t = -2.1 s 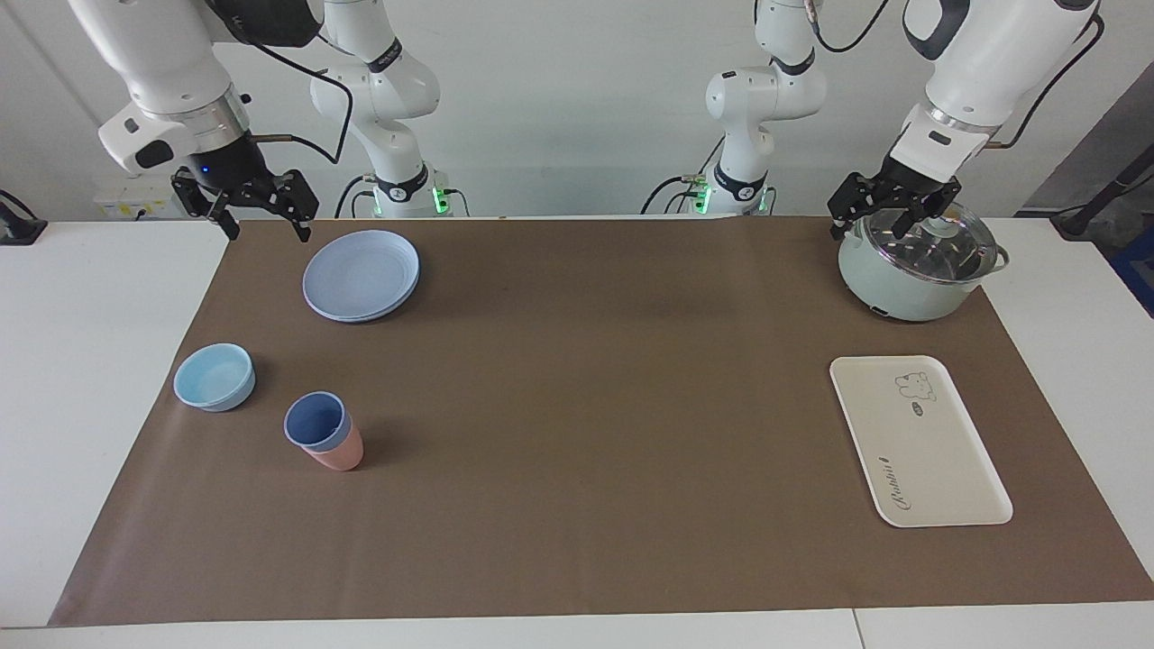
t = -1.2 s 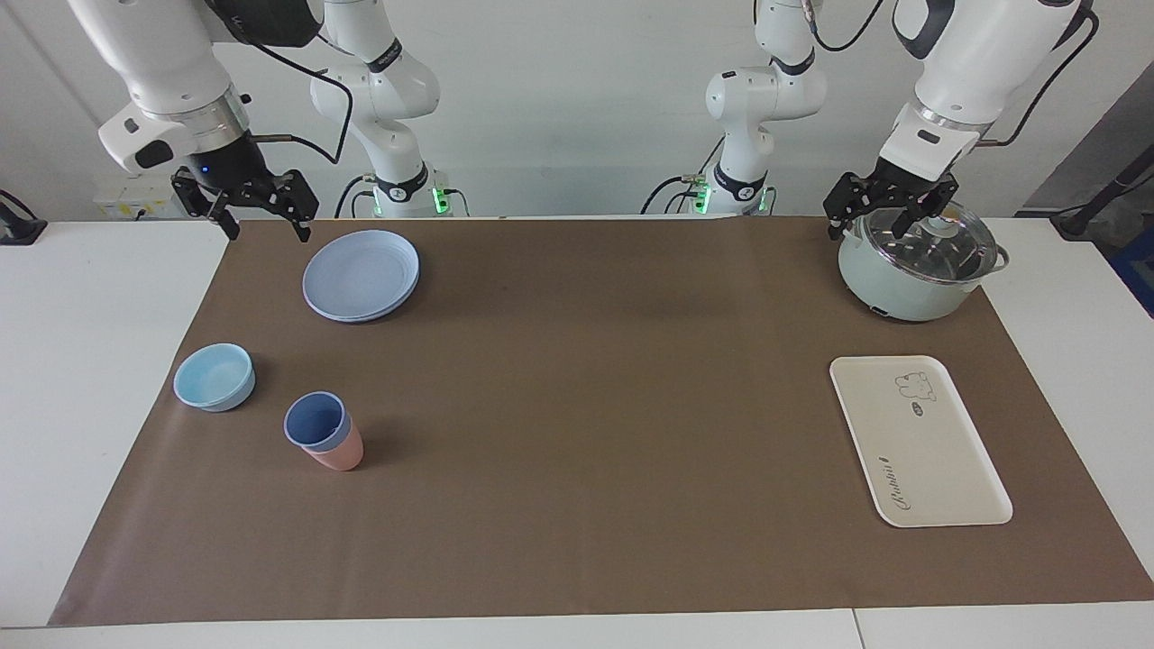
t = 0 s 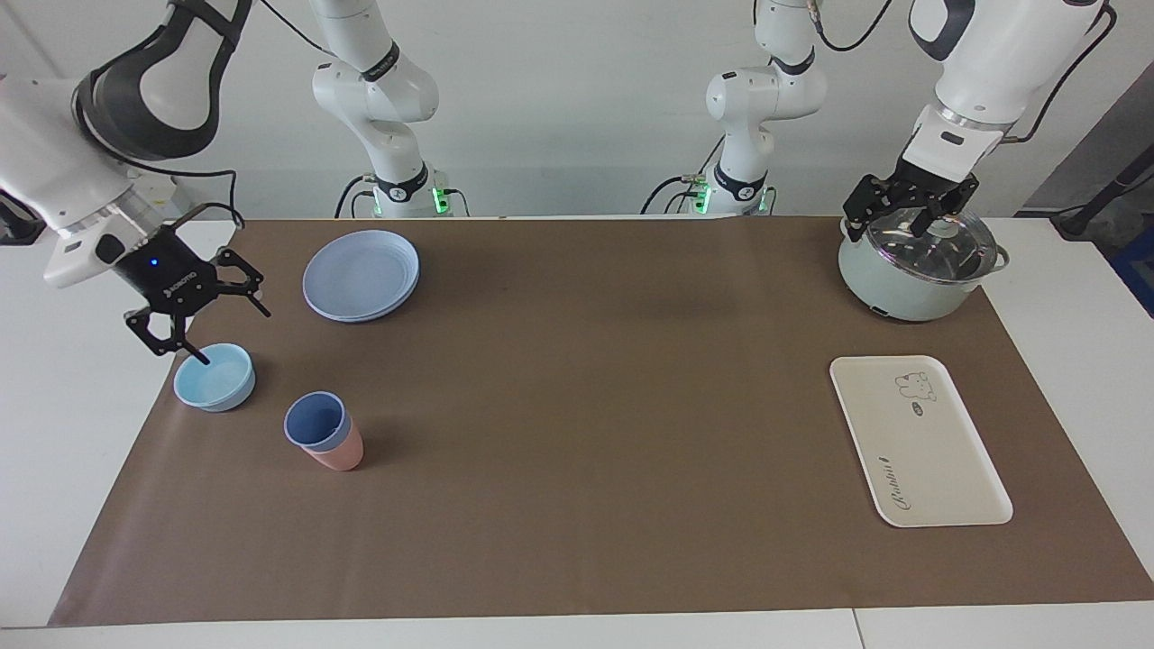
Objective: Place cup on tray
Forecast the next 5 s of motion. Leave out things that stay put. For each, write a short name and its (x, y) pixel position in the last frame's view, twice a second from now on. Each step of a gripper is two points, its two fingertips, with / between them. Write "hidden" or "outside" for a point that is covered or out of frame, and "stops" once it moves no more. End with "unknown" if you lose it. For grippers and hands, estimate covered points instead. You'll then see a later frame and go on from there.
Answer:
blue cup: (323, 429) (323, 429) (323, 429) (323, 429) (323, 429) (323, 429) (325, 430) (323, 431) (319, 424) (371, 403) (403, 380)
pink cup: (330, 440) (330, 440) (330, 440) (330, 440) (330, 440) (330, 440) (331, 440) (328, 440) (325, 435) (373, 412) (399, 383)
robot's left gripper: (857, 237)/(915, 232) (857, 237)/(915, 232) (857, 237)/(915, 232) (857, 237)/(915, 232) (857, 237)/(915, 232) (857, 237)/(915, 232) (857, 237)/(915, 232) (855, 237)/(914, 232) (854, 238)/(913, 234) (786, 241)/(840, 250) (681, 291)/(726, 293)
robot's right gripper: (209, 360)/(264, 317) (242, 424)/(284, 375) (276, 449)/(312, 400) (300, 456)/(333, 406) (311, 461)/(344, 411) (317, 465)/(350, 416) (327, 468)/(359, 420) (326, 469)/(356, 427) (323, 462)/(355, 419) (371, 440)/(410, 397) (385, 409)/(429, 372)

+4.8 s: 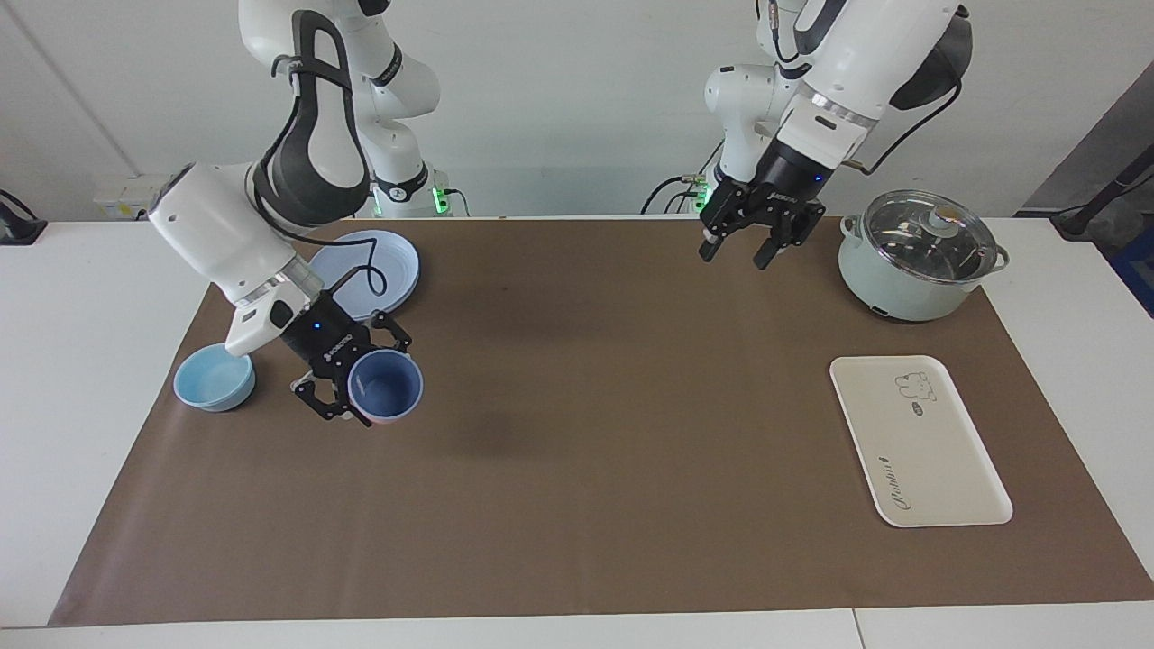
blue cup: (384, 386) (429, 373) (511, 362) (538, 359) (537, 361) (536, 360) (541, 360) (663, 383) (866, 406) (908, 414) (927, 424)
pink cup: (382, 389) (423, 375) (502, 363) (529, 360) (528, 362) (527, 361) (523, 362) (517, 365) (459, 389) (381, 409) (334, 438)
robot's left gripper: (708, 257)/(759, 264) (627, 339)/(667, 338) (574, 337)/(610, 337) (575, 363)/(608, 360) (569, 382)/(597, 377) (555, 363)/(562, 362) (562, 362)/(566, 362) (674, 378)/(677, 377) (907, 406)/(911, 405) (958, 412)/(962, 412) (952, 427)/(956, 427)
robot's right gripper: (371, 423)/(412, 383) (429, 399)/(475, 366) (498, 383)/(542, 357) (503, 384)/(546, 359) (502, 385)/(545, 360) (501, 385)/(544, 360) (496, 387)/(539, 362) (494, 387)/(538, 363) (435, 416)/(482, 387) (347, 436)/(392, 398) (328, 467)/(366, 425)

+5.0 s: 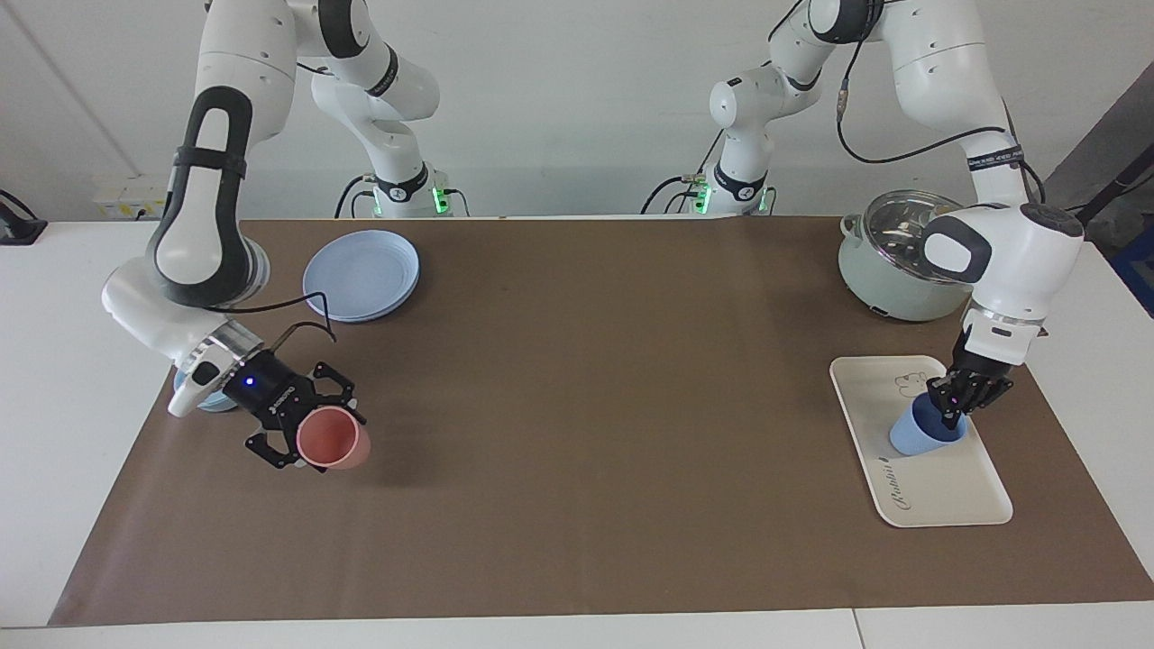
robot's left gripper: (952, 427)/(956, 426) (943, 430)/(974, 426) (930, 381)/(985, 378) (846, 299)/(910, 296) (829, 232)/(892, 229) (843, 234)/(904, 230) stops
robot's right gripper: (328, 467)/(366, 425) (320, 487)/(353, 443) (327, 481)/(358, 439) (330, 478)/(361, 437) (326, 478)/(362, 429) (328, 469)/(363, 419) (306, 443)/(346, 389) (291, 403)/(347, 355) (261, 359)/(331, 338) (221, 251)/(290, 248) (217, 230)/(283, 231)

